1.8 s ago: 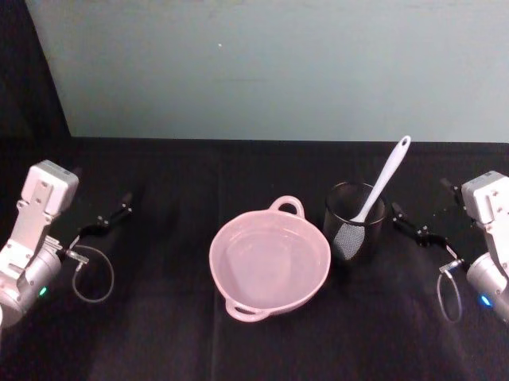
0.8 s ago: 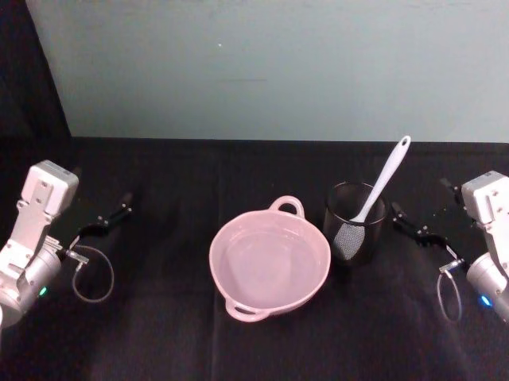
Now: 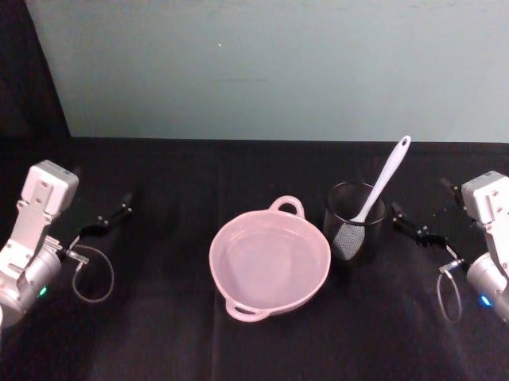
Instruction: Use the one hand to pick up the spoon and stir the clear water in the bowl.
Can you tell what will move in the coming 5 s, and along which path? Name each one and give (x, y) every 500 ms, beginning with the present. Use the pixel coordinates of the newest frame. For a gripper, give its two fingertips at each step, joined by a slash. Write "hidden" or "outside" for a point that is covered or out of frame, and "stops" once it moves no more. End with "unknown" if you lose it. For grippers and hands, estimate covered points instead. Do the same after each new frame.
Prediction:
white silicone spatula spoon: (372, 200) (372, 200) (372, 200) (372, 200) (372, 200) (372, 200) (372, 200) (372, 200) (372, 200) (372, 200) (374, 187)
robot's right gripper: (397, 210)/(442, 186) (397, 210)/(442, 186) (397, 210)/(442, 186) (397, 210)/(442, 186) (403, 214)/(450, 191) (407, 204)/(452, 194) (384, 164)/(410, 171) (377, 151)/(393, 167) (379, 156)/(398, 165) (379, 154)/(396, 160) (383, 153)/(391, 156)

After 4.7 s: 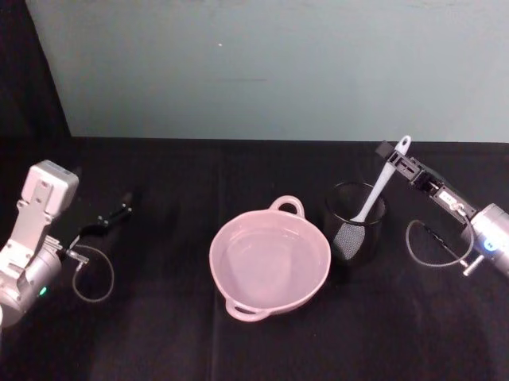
white silicone spatula spoon: (372, 200) (375, 179) (377, 158) (379, 137) (379, 126) (379, 117) (335, 138) (269, 184) (252, 211) (249, 216) (272, 201)
robot's right gripper: (381, 150)/(393, 155) (386, 156)/(390, 158) (387, 147)/(390, 147) (381, 92)/(386, 89) (379, 72)/(384, 68) (379, 72)/(384, 69) (323, 93)/(328, 89) (259, 153)/(263, 148) (241, 188)/(245, 184) (227, 183)/(231, 179) (272, 158)/(277, 154)

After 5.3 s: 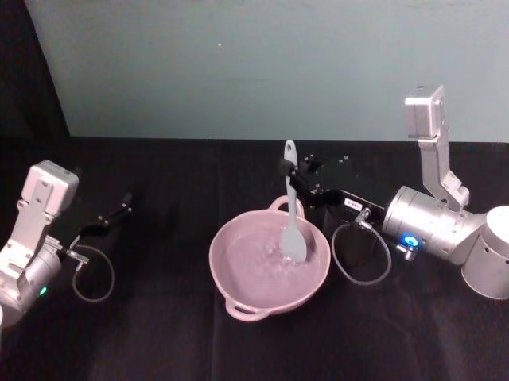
white silicone spatula spoon: (293, 205) (254, 226) (254, 205) (282, 196) (255, 219) (245, 206) (280, 198) (258, 220) (233, 214) (258, 195) (263, 192)
robot's right gripper: (280, 171)/(285, 167) (236, 192)/(240, 188) (242, 165)/(246, 161) (283, 157)/(287, 153) (249, 186)/(253, 181) (224, 171)/(228, 167) (274, 156)/(278, 153) (247, 185)/(251, 180) (213, 181)/(216, 176) (242, 155)/(246, 151) (274, 165)/(278, 162)

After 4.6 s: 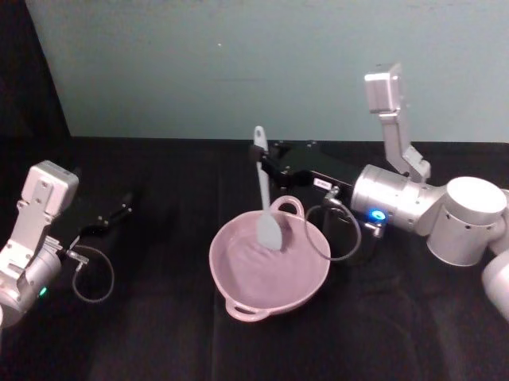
white silicone spatula spoon: (266, 191) (262, 193) (259, 194) (255, 195) (278, 202) (244, 218) (246, 202) (247, 209) (245, 223) (242, 210) (282, 194)
robot's right gripper: (254, 154)/(258, 150) (270, 170)/(274, 166) (224, 183)/(228, 179) (244, 159)/(249, 155) (274, 161)/(279, 158) (226, 188)/(231, 184) (228, 166)/(232, 162) (277, 153)/(282, 149) (240, 186)/(244, 182) (224, 175)/(228, 171) (277, 152)/(282, 149)

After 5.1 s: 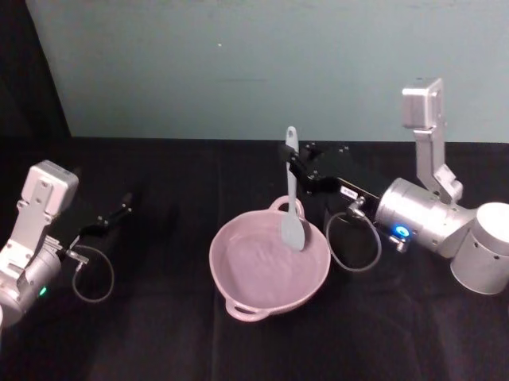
white silicone spatula spoon: (292, 191) (256, 218) (244, 213) (277, 164) (323, 129) (354, 140) (360, 168) (365, 192) (375, 199) stops
robot's right gripper: (283, 153)/(288, 150) (244, 181)/(248, 177) (226, 184)/(231, 180) (256, 134)/(261, 129) (326, 79)/(332, 74) (358, 96)/(364, 92) (361, 132)/(366, 130) (371, 151)/(376, 151) (393, 152)/(407, 155) (396, 171)/(423, 175) (416, 216)/(456, 202)

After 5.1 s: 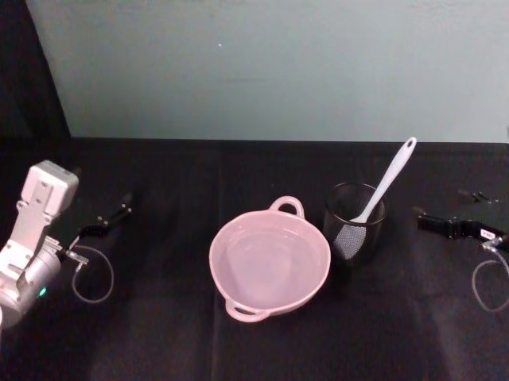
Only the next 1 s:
robot's right gripper: (417, 215)/(458, 196) (402, 202)/(443, 178) (401, 205)/(441, 181)

